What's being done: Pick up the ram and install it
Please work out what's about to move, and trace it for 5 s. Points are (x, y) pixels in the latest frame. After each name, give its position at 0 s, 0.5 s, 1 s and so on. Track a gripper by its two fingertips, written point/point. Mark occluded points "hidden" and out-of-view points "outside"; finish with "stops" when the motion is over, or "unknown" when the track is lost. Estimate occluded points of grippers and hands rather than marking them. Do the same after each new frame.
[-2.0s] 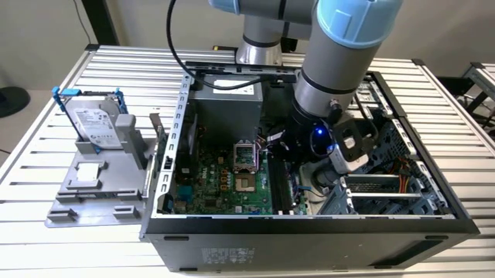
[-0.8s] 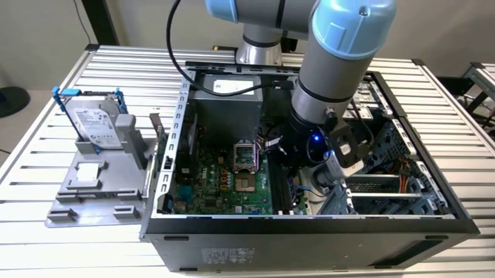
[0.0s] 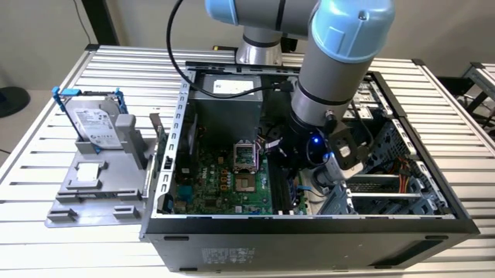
gripper: (290, 175)/(290, 175) (290, 176)/(290, 176) (289, 176)/(289, 176) (288, 176)/(288, 176) (288, 177)/(288, 177) (288, 177)/(288, 177) (288, 178)/(288, 178) (287, 179)/(287, 179) (287, 179)/(286, 179) (310, 174)/(268, 172) (313, 167)/(269, 166)

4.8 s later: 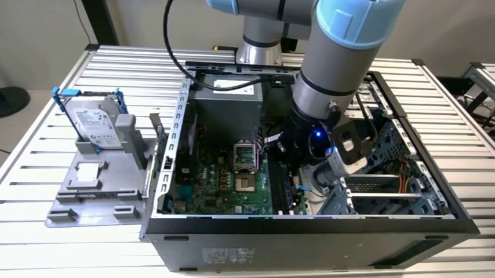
gripper: (312, 170)/(269, 168) (314, 165)/(270, 163) (291, 168)/(291, 168) stops

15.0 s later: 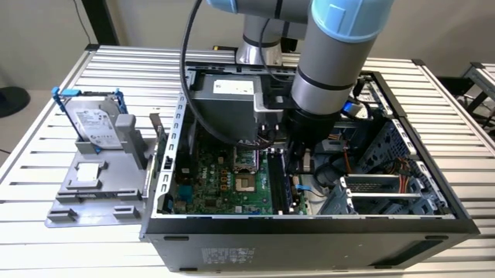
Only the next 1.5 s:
gripper: (290, 171)/(290, 171) (292, 164)/(292, 164) (295, 157)/(295, 157) (296, 154)/(296, 154)

